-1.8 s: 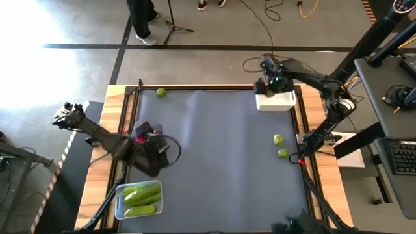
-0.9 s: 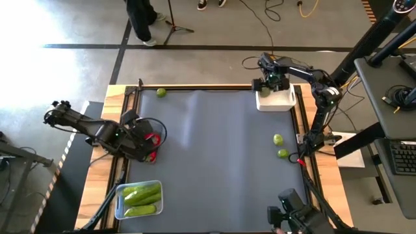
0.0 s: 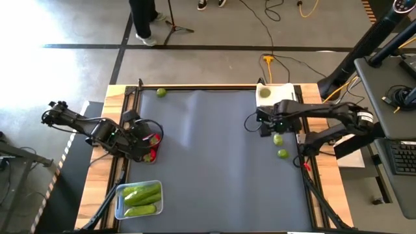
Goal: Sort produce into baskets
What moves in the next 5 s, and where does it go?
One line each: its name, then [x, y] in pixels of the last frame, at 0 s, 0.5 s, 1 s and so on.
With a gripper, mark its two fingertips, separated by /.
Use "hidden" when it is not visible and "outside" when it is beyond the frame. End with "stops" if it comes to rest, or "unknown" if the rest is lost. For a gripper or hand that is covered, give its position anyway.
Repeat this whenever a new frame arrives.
pale green lime: [278, 139] [278, 143] [276, 125] [275, 107] [273, 88] [264, 99] stops
robot's left gripper: [150, 122]/[155, 133] [153, 123]/[157, 134] [152, 122]/[157, 134] [152, 122]/[157, 133] [154, 123]/[158, 134] [154, 124]/[159, 135] [154, 124]/[158, 135] [154, 124]/[158, 135] [156, 127]/[159, 138] [156, 127]/[160, 139] [155, 133]/[158, 144]
robot's right gripper: [269, 134]/[282, 132] [270, 143]/[280, 141] [270, 145]/[277, 144] [257, 132]/[262, 131] [271, 85]/[276, 86] [263, 97]/[268, 98] [261, 89]/[270, 91] [265, 127]/[277, 122] [280, 155]/[288, 144] [280, 161]/[287, 150] [279, 157]/[282, 152]

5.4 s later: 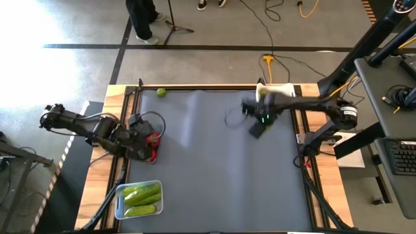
robot's left gripper: [154, 131]/[157, 142] [148, 108]/[154, 118] [149, 97]/[157, 103] [154, 93]/[163, 98] [154, 89]/[165, 94] [155, 89]/[165, 94] [159, 90]/[168, 93] [158, 94]/[164, 96] [160, 95]/[163, 97] [198, 101]/[200, 104] [217, 129]/[219, 133]
robot's right gripper: [261, 129]/[265, 124] [268, 91]/[274, 89] [271, 97]/[277, 96] [269, 97]/[277, 94] [268, 93]/[280, 89] [262, 86]/[275, 84] [257, 86]/[270, 84] [256, 86]/[269, 85] [256, 87]/[269, 85] [248, 103]/[256, 93] [250, 137]/[254, 123]

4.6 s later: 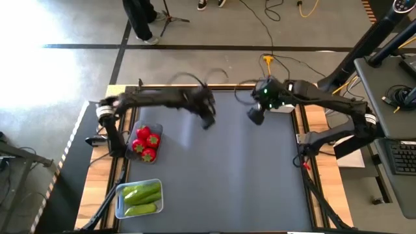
green lime: hidden hidden [220, 135] [221, 135] [221, 136] hidden hidden hidden [268, 102] stops
robot's left gripper: [208, 109]/[210, 112] [217, 131]/[220, 136] [214, 129]/[218, 138] [183, 133]/[189, 142] [176, 134]/[182, 142] [177, 133]/[181, 144] [168, 121]/[173, 132] [159, 121]/[164, 131] [149, 116]/[152, 127] [148, 118]/[150, 128] [156, 122]/[158, 130]
robot's right gripper: [247, 111]/[254, 100] [251, 140]/[255, 126] [243, 144]/[246, 130] [223, 143]/[226, 130] [217, 139]/[222, 129] [224, 129]/[226, 125] [274, 93]/[279, 92] [270, 101]/[275, 101] [262, 99]/[271, 98] [241, 109]/[248, 101] [239, 136]/[239, 130]

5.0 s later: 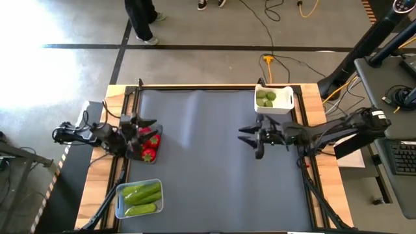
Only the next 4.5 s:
robot's left gripper: [156, 122]/[158, 130] [162, 123]/[162, 132] [165, 128]/[165, 138] [166, 133]/[165, 143] stops
robot's right gripper: [239, 136]/[239, 130] [250, 133]/[250, 132] [254, 137]/[254, 136] [261, 138]/[261, 137] [263, 144]/[263, 143] stops

